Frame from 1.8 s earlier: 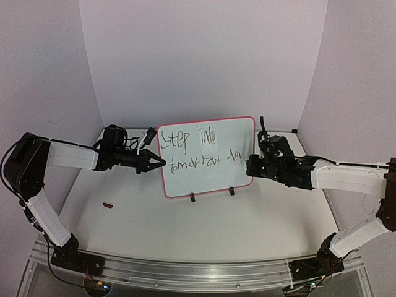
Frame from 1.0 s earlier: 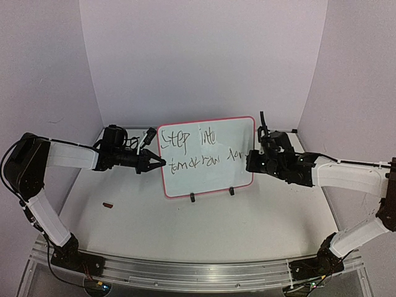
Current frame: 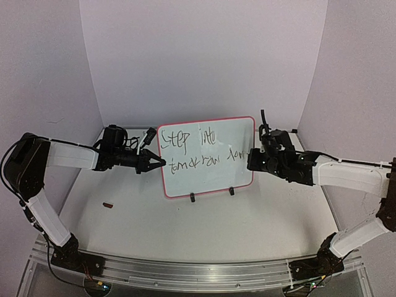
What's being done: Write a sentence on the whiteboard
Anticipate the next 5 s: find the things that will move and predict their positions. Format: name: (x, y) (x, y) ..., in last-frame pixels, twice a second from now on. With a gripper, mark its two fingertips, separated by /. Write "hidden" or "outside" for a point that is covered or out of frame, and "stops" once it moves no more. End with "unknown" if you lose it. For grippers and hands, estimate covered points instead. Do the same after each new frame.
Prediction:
white marker pen: (251, 155) (252, 155) (254, 163) (253, 162) (254, 162) (264, 159) (256, 167) (211, 202) (201, 203) (200, 201) (203, 196)
left gripper: (165, 163)/(165, 161) (165, 163)/(165, 161) (165, 163)/(165, 161) (165, 163)/(165, 161) (165, 163)/(165, 161) (161, 171)/(154, 164) (153, 162)/(143, 154) (179, 198)/(172, 184) (193, 215)/(188, 203) (198, 211)/(196, 204) (202, 206)/(200, 202)
right gripper: (248, 157)/(249, 155) (250, 157)/(251, 154) (252, 165)/(252, 162) (251, 164)/(252, 162) (251, 164)/(252, 161) (262, 161)/(263, 158) (254, 169)/(255, 166) (211, 203)/(210, 201) (202, 204)/(200, 201) (201, 202)/(199, 198) (205, 194)/(203, 191)

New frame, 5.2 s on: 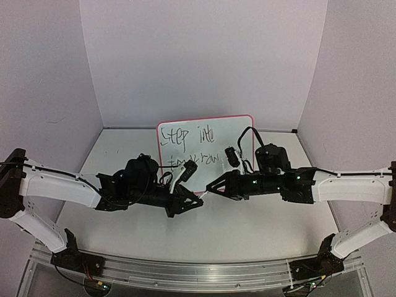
white marker pen: (205, 192) (207, 191) (230, 181) (239, 184) stops
dark red marker cap: hidden hidden (108, 205) (108, 205) (108, 205) (108, 205) (116, 210) hidden hidden hidden (170, 228)
left gripper: (203, 204)/(201, 200) (203, 204)/(202, 200) (163, 184)/(158, 179) (122, 193)/(121, 186) (106, 207)/(112, 202) (106, 205)/(111, 202) (118, 210)/(122, 206) (141, 217)/(144, 211) (170, 228)/(172, 224) (172, 231)/(173, 227) (170, 231)/(169, 227)
right gripper: (207, 189)/(206, 186) (204, 183)/(203, 180) (232, 171)/(231, 168) (239, 174)/(239, 171) stops

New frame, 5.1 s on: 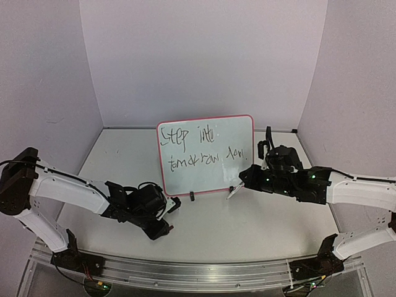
white marker pen: (239, 186) (240, 185) (239, 186) (237, 185) (229, 188) (220, 195) (218, 197) (217, 198) (216, 198) (216, 199) (214, 201)
dark red marker cap: (170, 228) (170, 229) (172, 228) (181, 222) (193, 217) (198, 218) stops
left gripper: (169, 231)/(168, 226) (170, 231)/(170, 226) (172, 231)/(171, 226) (180, 225)/(179, 221) (192, 221)/(190, 217) (197, 223)/(195, 220) stops
right gripper: (239, 176)/(239, 173) (240, 176)/(240, 172) (239, 176)/(239, 173) (238, 175)/(238, 172) (232, 178)/(231, 174) (222, 184)/(221, 181) (219, 185)/(218, 182) (219, 186)/(218, 183) (218, 187)/(217, 184) (217, 188)/(216, 185) (215, 189)/(214, 186)

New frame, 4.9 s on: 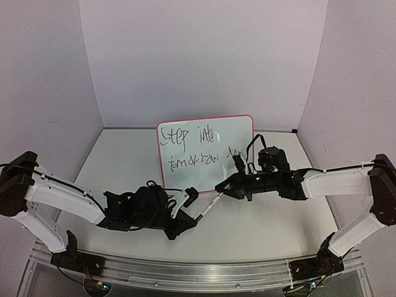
white marker pen: (214, 201) (213, 200) (211, 198) (209, 197) (204, 198) (194, 206) (180, 215) (177, 219) (179, 222) stops
dark red marker cap: (199, 218) (199, 216) (199, 213) (197, 211) (194, 211) (184, 217) (169, 227) (166, 232) (170, 234) stops
left gripper: (197, 224)/(195, 220) (197, 221)/(195, 218) (197, 218)/(195, 215) (196, 216)/(194, 213) (193, 216)/(191, 213) (183, 222)/(181, 218) (169, 231)/(167, 227) (162, 231)/(163, 223) (144, 194)/(140, 185) (116, 170)/(112, 158) (99, 155)/(95, 141)
right gripper: (216, 189)/(215, 186) (213, 189)/(212, 186) (210, 189)/(209, 186) (207, 188)/(206, 185) (203, 190)/(202, 187) (210, 184)/(212, 180) (230, 170)/(237, 165) (251, 173)/(258, 163) (268, 172)/(272, 161) (283, 176)/(287, 162) (291, 178)/(295, 163)

